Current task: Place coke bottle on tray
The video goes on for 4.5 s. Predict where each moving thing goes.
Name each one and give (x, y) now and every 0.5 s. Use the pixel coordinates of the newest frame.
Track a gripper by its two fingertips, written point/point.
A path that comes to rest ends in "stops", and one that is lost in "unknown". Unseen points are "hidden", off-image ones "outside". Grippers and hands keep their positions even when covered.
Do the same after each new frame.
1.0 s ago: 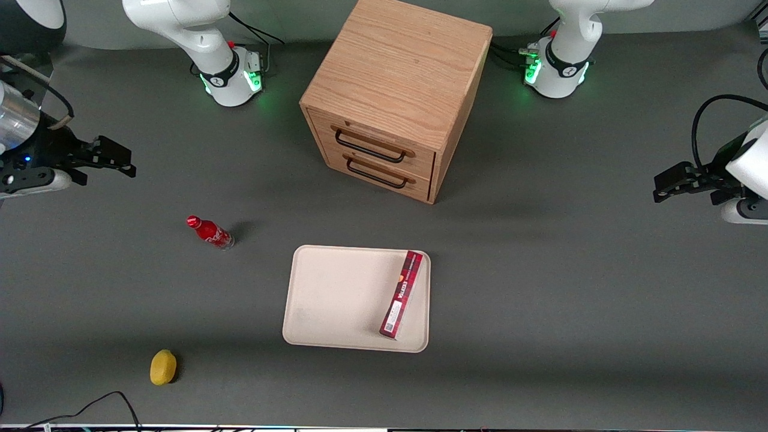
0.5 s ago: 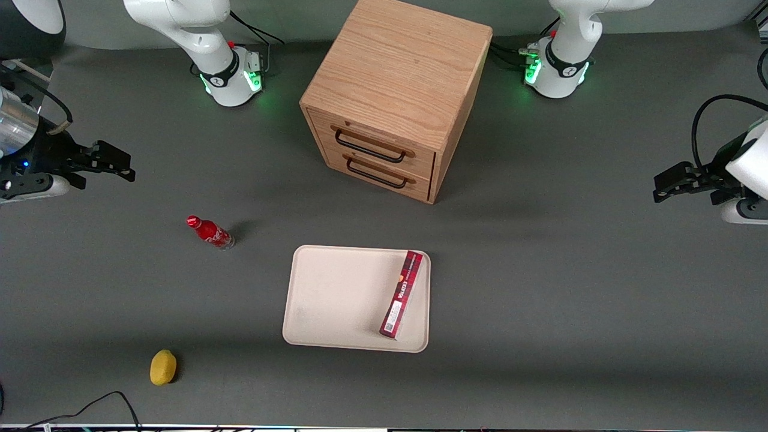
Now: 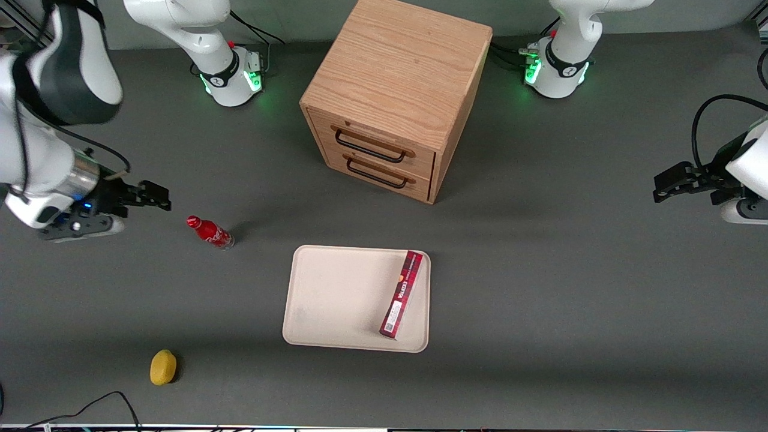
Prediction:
red coke bottle: (211, 233) (211, 233) (211, 233) (208, 229) (177, 201) (170, 201) (234, 262) (285, 309) (295, 314) (304, 318)
gripper: (128, 213)/(168, 206) (166, 219)/(200, 213) (179, 221)/(206, 217) (189, 221)/(200, 219) (150, 190)/(163, 188) (97, 171)/(112, 168) (219, 257)/(233, 256) (266, 301)/(279, 301) (280, 310)/(296, 310) (252, 286)/(291, 286)

